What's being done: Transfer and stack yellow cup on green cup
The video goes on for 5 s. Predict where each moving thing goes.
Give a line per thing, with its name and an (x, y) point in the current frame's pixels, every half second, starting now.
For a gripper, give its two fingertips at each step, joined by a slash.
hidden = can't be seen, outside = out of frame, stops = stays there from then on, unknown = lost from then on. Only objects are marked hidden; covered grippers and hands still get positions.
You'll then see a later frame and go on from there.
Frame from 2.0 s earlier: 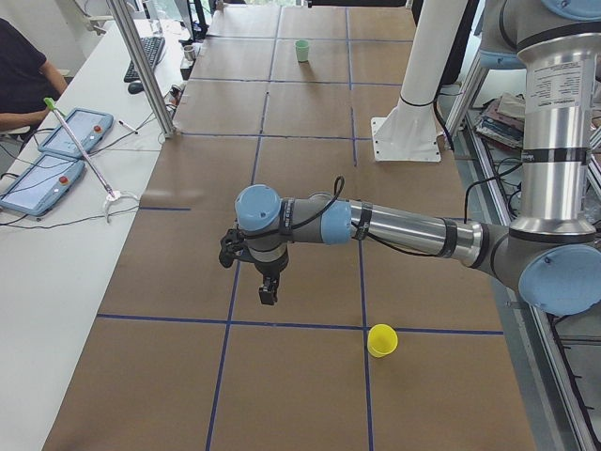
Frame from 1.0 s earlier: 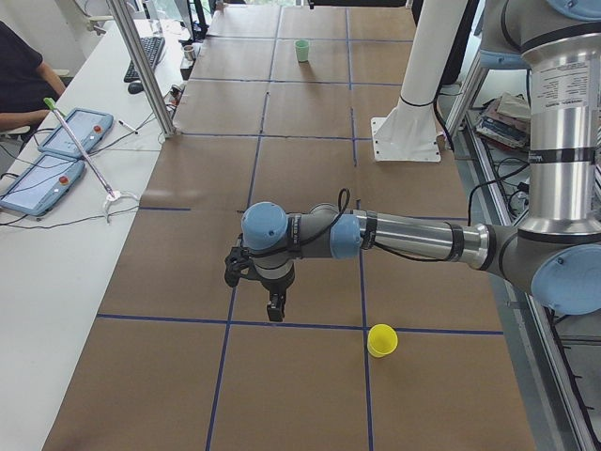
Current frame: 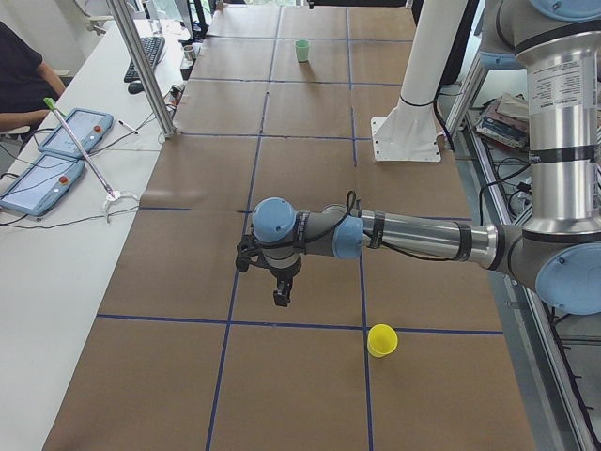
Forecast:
yellow cup: (382, 340) (382, 340) (382, 340) (382, 340) (382, 340) (382, 340) (382, 340) (382, 340) (360, 323) (324, 294) (287, 266)
robot's left gripper: (287, 299)/(294, 268) (308, 285)/(304, 256) (320, 278)/(309, 255) (333, 274)/(312, 262) (351, 286)/(322, 285) (372, 312)/(342, 315) (387, 325)/(357, 329) (393, 338)/(363, 342) (396, 356)/(372, 359) (378, 349)/(354, 349) (300, 295)/(281, 289)

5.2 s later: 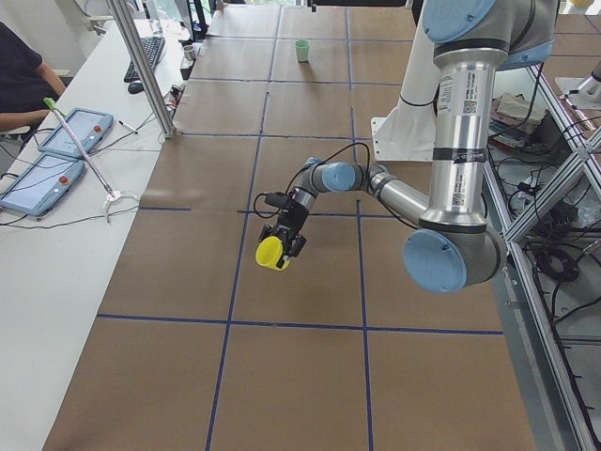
yellow cup: (272, 254) (247, 193) (255, 147) (279, 122) (303, 102) (313, 96) (320, 91) (322, 90) stops
robot's left gripper: (277, 267)/(261, 260) (248, 207)/(238, 199) (250, 157)/(250, 148) (270, 121)/(277, 113) (293, 106)/(306, 101) (305, 95)/(320, 91) (312, 93)/(326, 88) (313, 92)/(327, 86) stops
robot's right gripper: (312, 19)/(308, 14) (301, 17)/(298, 12) (296, 23)/(294, 19) (293, 46)/(293, 43) (293, 68)/(292, 64) (302, 75)/(299, 72) (311, 78)/(307, 75) (320, 84)/(315, 82) (323, 88)/(318, 85) (323, 89)/(320, 88) (322, 90)/(322, 89)

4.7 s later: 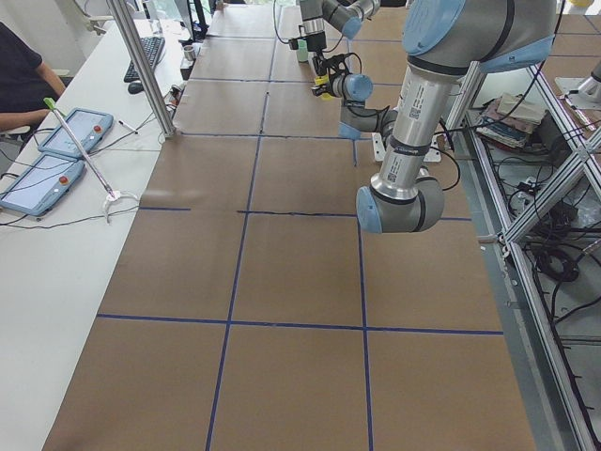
yellow cup: (324, 87) (324, 87) (323, 87) (311, 86) (295, 61) (288, 34) (296, 30) (300, 35) (301, 45) stops
robot's left gripper: (316, 89)/(330, 83) (315, 88)/(329, 83) (312, 88)/(331, 80) (312, 88)/(331, 80) (312, 89)/(331, 81) (312, 90)/(330, 82) (309, 95)/(326, 86) (308, 95)/(326, 86) (309, 95)/(327, 86) (303, 104)/(320, 93) (275, 128)/(288, 117)
robot's right gripper: (323, 90)/(320, 88) (322, 90)/(322, 89) (322, 90)/(322, 90) (313, 90)/(313, 90) (290, 67)/(290, 67) (291, 34)/(292, 34) (300, 31)/(300, 31) (301, 35)/(302, 34) (302, 37)/(303, 35) (299, 36)/(304, 27) (294, 20)/(300, 13)

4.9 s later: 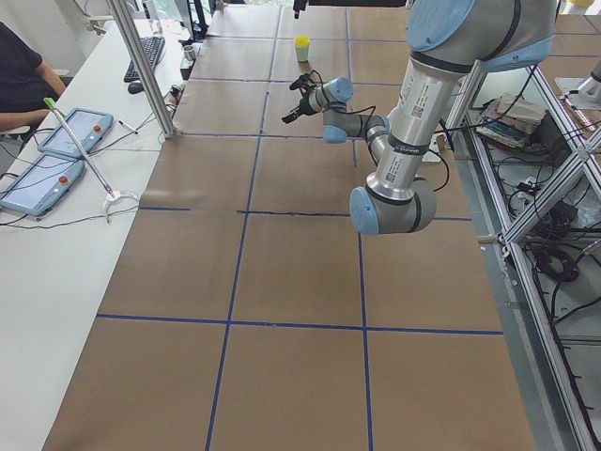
robot's left gripper: (283, 121)/(297, 109) (254, 155)/(268, 145) (228, 182)/(245, 175) (217, 211)/(235, 196) (233, 262)/(245, 236) (261, 308)/(273, 278) (278, 313)/(287, 283) (286, 317)/(293, 285) (274, 326)/(279, 292) (273, 324)/(277, 290) (272, 318)/(278, 285)
robot's right gripper: (295, 25)/(301, 17) (294, 13)/(298, 6) (297, 11)/(300, 5) (300, 12)/(301, 6) (302, 13)/(303, 6) stops

